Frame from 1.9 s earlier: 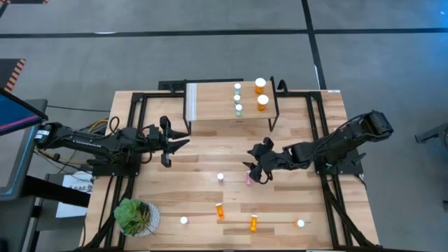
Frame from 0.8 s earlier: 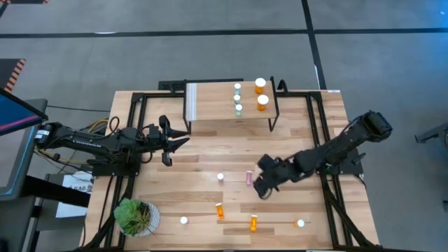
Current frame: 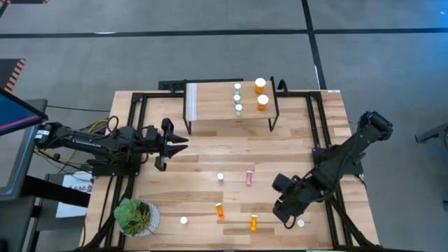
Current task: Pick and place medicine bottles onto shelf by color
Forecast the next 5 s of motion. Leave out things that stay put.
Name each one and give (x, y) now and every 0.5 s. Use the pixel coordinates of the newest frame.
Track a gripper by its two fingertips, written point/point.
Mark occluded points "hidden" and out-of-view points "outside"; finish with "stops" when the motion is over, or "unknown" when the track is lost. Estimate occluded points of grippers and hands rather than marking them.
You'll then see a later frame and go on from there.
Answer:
small orange pill bottle: (299, 223) hidden hidden (299, 223) (299, 223) hidden hidden (237, 176) (231, 134) (224, 92) (222, 104)
robot's right gripper: (273, 209)/(280, 199) (283, 224)/(292, 214) (300, 224)/(310, 215) (300, 226)/(310, 217) (299, 225)/(307, 216) (300, 223)/(305, 218) (285, 219)/(289, 214) (234, 170)/(235, 163) (230, 92)/(232, 86) (223, 90)/(225, 85) (223, 100)/(225, 95)

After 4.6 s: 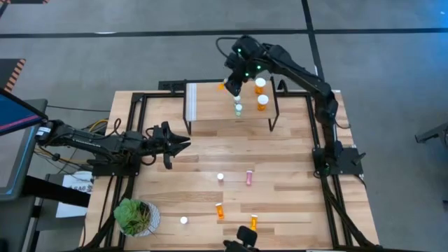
small orange pill bottle: (223, 84) (222, 110) (220, 135) (220, 151) (220, 151) (220, 152) (219, 154) (216, 158) (214, 162) stops
robot's left gripper: (190, 139)/(191, 143) (196, 137)/(197, 142) (213, 135)/(216, 147) (223, 144)/(224, 155) (224, 151)/(224, 154) (224, 151)/(224, 155) (222, 157)/(222, 160) (219, 164)/(218, 169) stops
robot's right gripper: (225, 88)/(228, 83) (222, 107)/(224, 101) (221, 144)/(221, 138) (222, 154)/(221, 147) (221, 153)/(220, 146) (226, 155)/(226, 146) (235, 156)/(233, 144) (238, 171)/(233, 158) (228, 169)/(225, 157) (218, 166)/(216, 154) (217, 166)/(215, 154)

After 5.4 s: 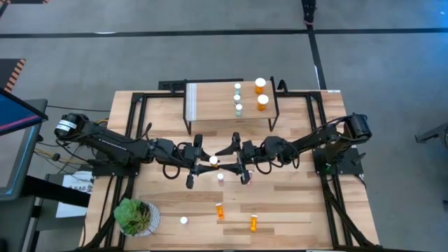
robot's left gripper: (220, 163)/(219, 167) (220, 163)/(219, 167) (220, 162)/(219, 167) (220, 162)/(219, 167) (220, 159)/(220, 163) (220, 158)/(219, 162) (219, 156)/(220, 162) (209, 149)/(210, 160) (215, 153)/(215, 165) (217, 153)/(217, 164) (217, 151)/(218, 162)

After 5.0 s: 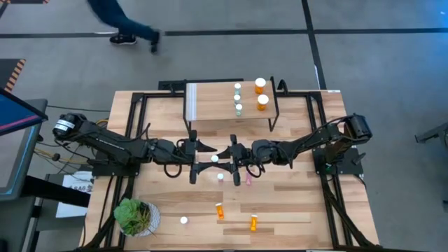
small orange pill bottle: (215, 160) (215, 160) (216, 159) (216, 146) (216, 113) (220, 98) (220, 94) (219, 90) stops
robot's left gripper: (217, 151)/(218, 162) (218, 155)/(218, 160) (218, 154)/(218, 160) (217, 141)/(218, 146) (216, 104)/(218, 109) (220, 93)/(223, 97) (223, 84)/(226, 88) (220, 83)/(223, 86) (217, 82)/(220, 86) (217, 84)/(220, 88) (213, 85)/(219, 93)
robot's right gripper: (211, 165)/(211, 158) (211, 165)/(211, 158) (211, 166)/(211, 157) (223, 167)/(223, 153) (233, 163)/(234, 149) (246, 158)/(247, 145) (251, 162)/(252, 148) stops

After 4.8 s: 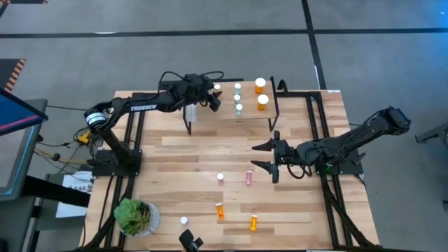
robot's left gripper: (216, 86)/(221, 92) (203, 84)/(210, 92) (202, 123)/(203, 133) (206, 163)/(205, 173) (220, 180)/(218, 190) (221, 178)/(219, 187) stops
robot's right gripper: (251, 162)/(252, 148) (251, 162)/(252, 148) (251, 162)/(252, 149) (247, 163)/(249, 150) (246, 165)/(248, 152) (256, 187)/(257, 176) (254, 206)/(258, 198) (256, 214)/(264, 205) (254, 227)/(263, 218) (251, 234)/(261, 226) (250, 227)/(260, 220)

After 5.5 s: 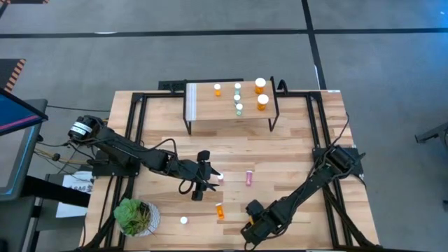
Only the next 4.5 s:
small orange pill bottle: (253, 223) (253, 223) hidden hidden hidden hidden hidden hidden hidden (239, 169)
robot's right gripper: (248, 225)/(258, 217) (246, 224)/(256, 216) (249, 220)/(258, 212) (257, 216)/(266, 208) (262, 213)/(272, 205) (262, 213)/(272, 204) (265, 211)/(270, 206) (257, 202)/(260, 198) (236, 187)/(239, 181) (238, 173)/(240, 167)

